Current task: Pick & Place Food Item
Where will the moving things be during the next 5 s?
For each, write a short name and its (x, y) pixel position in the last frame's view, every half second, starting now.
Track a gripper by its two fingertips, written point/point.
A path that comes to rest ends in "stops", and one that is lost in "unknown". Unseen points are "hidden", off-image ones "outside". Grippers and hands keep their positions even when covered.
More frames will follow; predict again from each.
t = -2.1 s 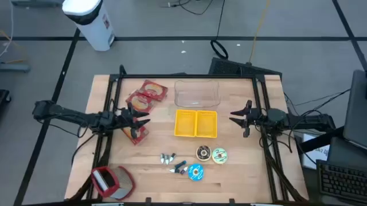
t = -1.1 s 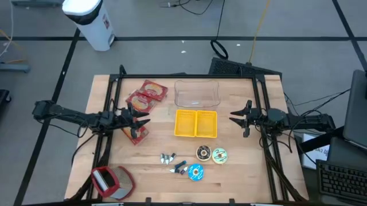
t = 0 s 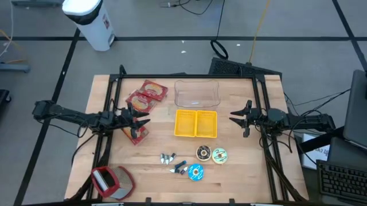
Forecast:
mint green frosted donut: (220, 156) (220, 156) (220, 156) (220, 156) (220, 156) (220, 156) (220, 156) (220, 156) (219, 155) (212, 140) (205, 126)
robot's right gripper: (229, 118)/(230, 114) (229, 118)/(230, 114) (229, 118)/(230, 114) (230, 116)/(230, 113) (232, 121)/(231, 117) (217, 146)/(215, 134) (221, 153)/(221, 143) (222, 155)/(223, 148) (224, 158)/(224, 157) (215, 148)/(215, 148) (205, 122)/(205, 122)

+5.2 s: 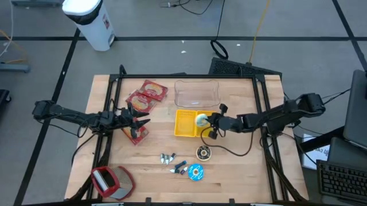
robot's right gripper: (205, 118)/(205, 118) (205, 116)/(205, 116) (207, 115)/(207, 115) (208, 116)/(208, 116) (207, 117)/(208, 114) (206, 118)/(208, 112) (204, 131)/(206, 122) (208, 157)/(210, 149) (208, 152)/(212, 147) (207, 152)/(211, 147) (205, 154)/(209, 150)

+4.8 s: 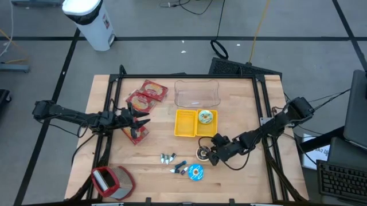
chocolate frosted donut: (204, 153) (202, 153) (202, 154) (202, 153) (206, 154) (213, 158) (212, 158) (205, 121) stops
robot's right gripper: (206, 154)/(210, 149) (204, 155)/(208, 150) (205, 154)/(207, 152) (205, 152)/(206, 151) (207, 146)/(207, 145) (215, 155)/(215, 154) (214, 154)/(213, 152) (208, 119)/(208, 118) (208, 118)/(208, 116) (208, 121)/(208, 120) (208, 121)/(208, 120)

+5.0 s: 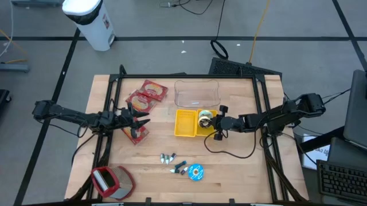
robot's right gripper: (208, 121)/(208, 120) (208, 122)/(209, 118) (206, 122)/(208, 115) (205, 124)/(206, 116) (203, 160)/(203, 150) (195, 173)/(197, 164) (195, 172)/(198, 166) (196, 170)/(199, 166) (200, 169)/(202, 165) (199, 172)/(201, 168) (199, 174)/(200, 171)

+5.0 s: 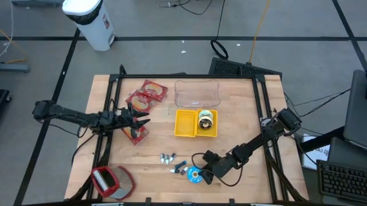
blue frosted donut: (195, 175) (194, 177) (194, 166) (200, 135) (202, 128) (203, 129) stops
robot's right gripper: (199, 174)/(200, 171) (199, 176)/(199, 176) (199, 165)/(199, 165) (206, 130)/(206, 130) (210, 126)/(210, 126) (210, 125)/(210, 125) (209, 128)/(209, 128) (208, 131)/(210, 128) (208, 129)/(210, 124) (216, 129)/(217, 124) (218, 128)/(218, 124)

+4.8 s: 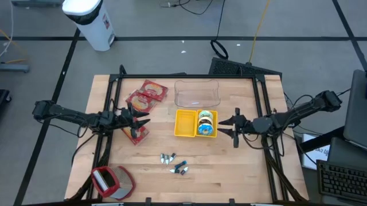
small white-tipped tube: (162, 158) (162, 158) (162, 158) hidden hidden (162, 158) (163, 158) (164, 152) (173, 133) hidden hidden
robot's left gripper: (149, 114)/(150, 119) (149, 114)/(150, 118) (159, 132)/(159, 138) (165, 156)/(167, 162) (160, 155)/(163, 160) (160, 158)/(164, 161) (160, 157)/(163, 160) (162, 153)/(163, 154) (171, 134)/(172, 136) (181, 119)/(182, 121) (184, 124)/(185, 126)
robot's right gripper: (218, 128)/(218, 124) (223, 131)/(223, 126) (228, 127)/(228, 122) stops

